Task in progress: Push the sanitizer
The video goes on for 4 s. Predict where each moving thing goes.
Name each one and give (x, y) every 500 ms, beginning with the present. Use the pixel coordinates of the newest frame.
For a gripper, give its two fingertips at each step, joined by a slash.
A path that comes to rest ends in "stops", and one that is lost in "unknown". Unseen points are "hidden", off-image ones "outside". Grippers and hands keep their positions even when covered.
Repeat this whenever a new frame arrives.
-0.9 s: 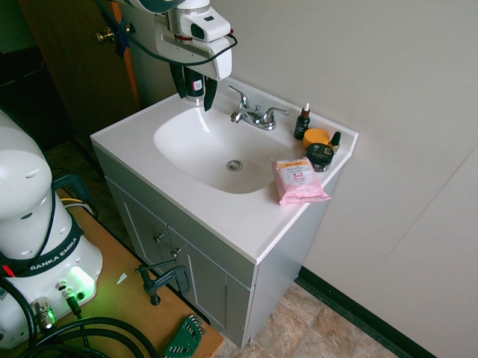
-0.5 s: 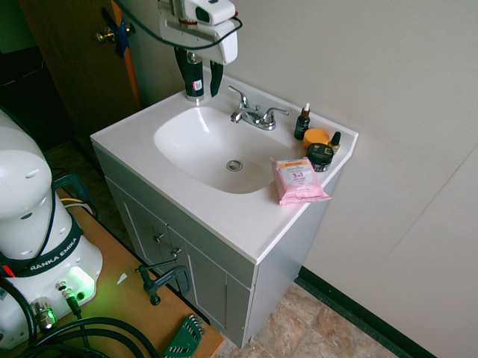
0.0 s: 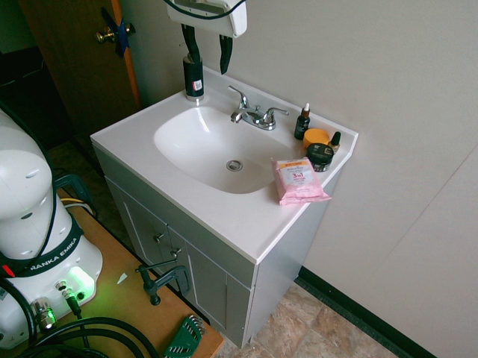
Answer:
gripper: (225, 71)/(200, 62) (219, 42)/(195, 37) (192, 23)/(170, 18) (186, 24)/(173, 20) (194, 33)/(187, 30) (195, 37)/(194, 37) (190, 36)/(190, 36) (190, 40)/(190, 40) (194, 35)/(194, 35)

